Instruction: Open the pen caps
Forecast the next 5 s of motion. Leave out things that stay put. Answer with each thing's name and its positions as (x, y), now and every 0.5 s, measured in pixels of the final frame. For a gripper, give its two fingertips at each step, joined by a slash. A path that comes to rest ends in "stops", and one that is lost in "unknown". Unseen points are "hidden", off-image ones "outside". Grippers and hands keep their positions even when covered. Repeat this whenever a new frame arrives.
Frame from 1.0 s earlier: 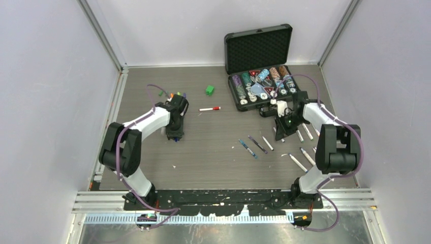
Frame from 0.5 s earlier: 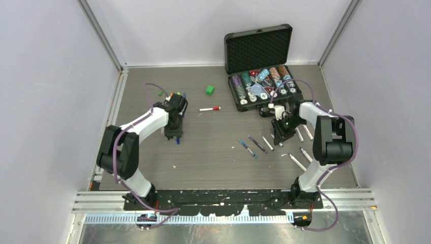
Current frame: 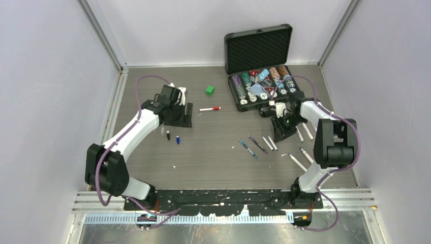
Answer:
red marker cap: (217, 109) (217, 109) (217, 109) (217, 109) (218, 106) (222, 107) (220, 124) (226, 124) stops
white marker body with red tip: (207, 109) (207, 109) (207, 109) (207, 109) (210, 111) (217, 118) (221, 137) (229, 138) stops
robot's left gripper: (177, 124)/(191, 126) (200, 103)/(209, 111) (209, 103)/(213, 110) (210, 107)/(212, 111) (212, 110)/(212, 111) (219, 113)/(220, 114) (220, 134)/(220, 134) (228, 131)/(229, 131) (230, 129)/(231, 129) (228, 128)/(233, 128) (225, 123)/(231, 122)
robot's right gripper: (275, 141)/(280, 139) (270, 127)/(275, 125) (266, 131)/(270, 128) (266, 131)/(270, 129) (266, 131)/(270, 128) (259, 135)/(262, 131) (243, 139)/(245, 133) (232, 140)/(234, 137) (230, 139)/(231, 137) stops

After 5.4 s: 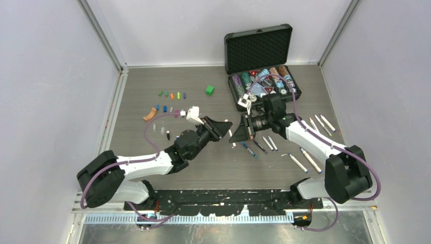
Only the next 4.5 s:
red marker cap: (227, 124) (205, 110) (184, 96) (182, 110) (185, 132) (186, 141) stops
white marker body with red tip: (232, 137) (234, 140) (237, 142) (247, 136) (260, 128) (271, 130) (278, 138) (280, 142) stops
robot's left gripper: (228, 122)/(230, 121) (222, 112)/(223, 112) (184, 79)/(185, 78) (185, 137)/(187, 136) (186, 145)/(188, 144) (183, 141)/(188, 141) (179, 127)/(191, 126) (175, 133)/(190, 132) (175, 125)/(192, 123) (158, 101)/(175, 99)
robot's right gripper: (230, 141)/(230, 141) (226, 133)/(227, 133) (233, 150)/(233, 149) (259, 129)/(259, 128) (264, 128)/(264, 128) (271, 132)/(272, 131) (280, 142)/(281, 142) (280, 145)/(284, 143) (284, 136)/(292, 132) (289, 90)/(309, 89)

